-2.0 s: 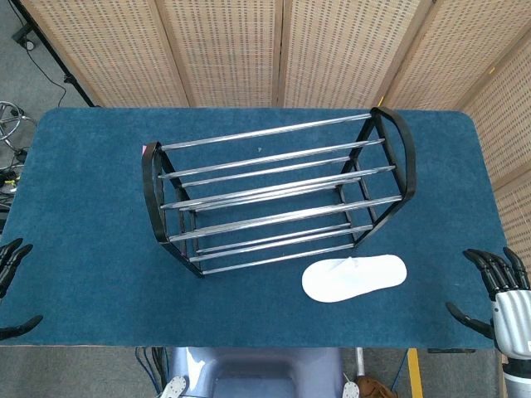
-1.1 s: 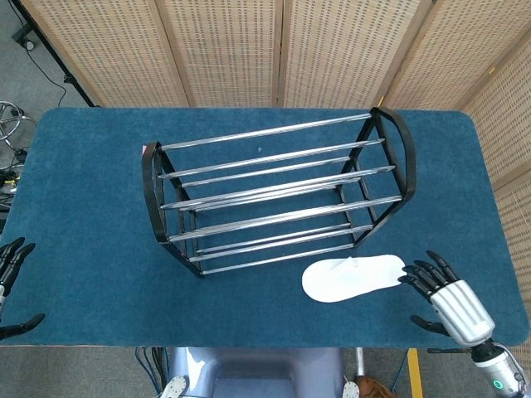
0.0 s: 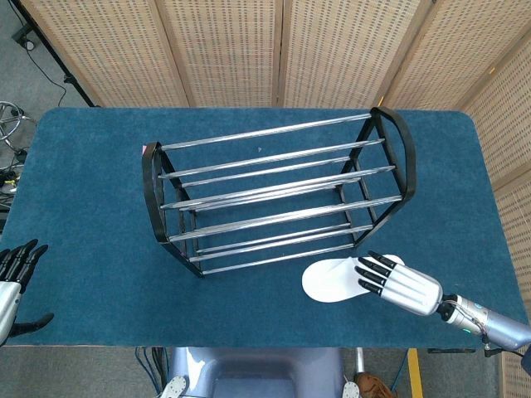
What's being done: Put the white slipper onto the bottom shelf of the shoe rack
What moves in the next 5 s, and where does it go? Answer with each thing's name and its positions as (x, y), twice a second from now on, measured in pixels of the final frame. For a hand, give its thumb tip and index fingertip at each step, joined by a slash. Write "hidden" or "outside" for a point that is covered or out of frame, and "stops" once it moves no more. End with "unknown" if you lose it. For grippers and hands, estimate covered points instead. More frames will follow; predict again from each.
white slipper: (353, 278) (353, 278) (353, 278) (353, 279) (353, 282) (349, 291) (350, 302) (350, 303) (332, 294) (315, 286) (307, 280)
left robot hand: (53, 315)/(47, 246) (56, 311)/(51, 244) (59, 311)/(56, 244) (61, 311)/(60, 245) (63, 312)/(61, 245) (62, 312)/(59, 245) (63, 313)/(61, 246) (65, 314)/(63, 247) (64, 315)/(62, 247) stops
right robot hand: (381, 294)/(359, 282) (368, 281)/(353, 276) (353, 279)/(334, 272) (343, 282)/(323, 277) (337, 290)/(320, 292) (336, 290)/(324, 295) (339, 292)/(329, 294) (339, 291)/(328, 294) (323, 285)/(314, 286) (307, 277)/(297, 275) (300, 270)/(290, 267)

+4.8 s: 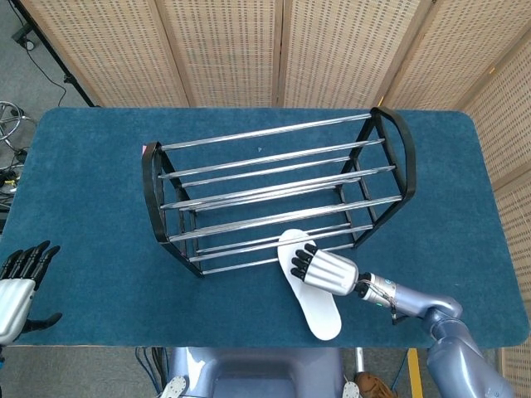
white slipper: (309, 284) (305, 275) (301, 267) (298, 258) (297, 247) (291, 245) (288, 242) (288, 239) stops
right robot hand: (301, 273)/(291, 271) (298, 265)/(288, 262) (294, 257)/(283, 253) (291, 248)/(280, 243) (290, 237)/(279, 231) (284, 235)/(273, 228) (282, 232)/(270, 226) (283, 230)/(270, 221) (284, 228)/(269, 213) (288, 236)/(271, 224) (299, 247)/(281, 235)

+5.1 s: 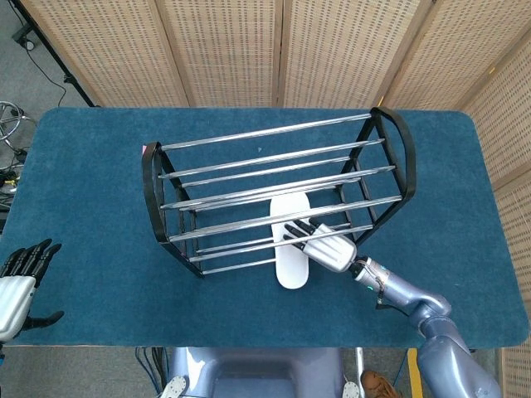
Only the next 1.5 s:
left robot hand: (63, 313)/(61, 245) (67, 316)/(67, 248) stops
right robot hand: (302, 250)/(284, 237) (325, 265)/(307, 250) (358, 280)/(339, 265) (397, 293)/(384, 263)

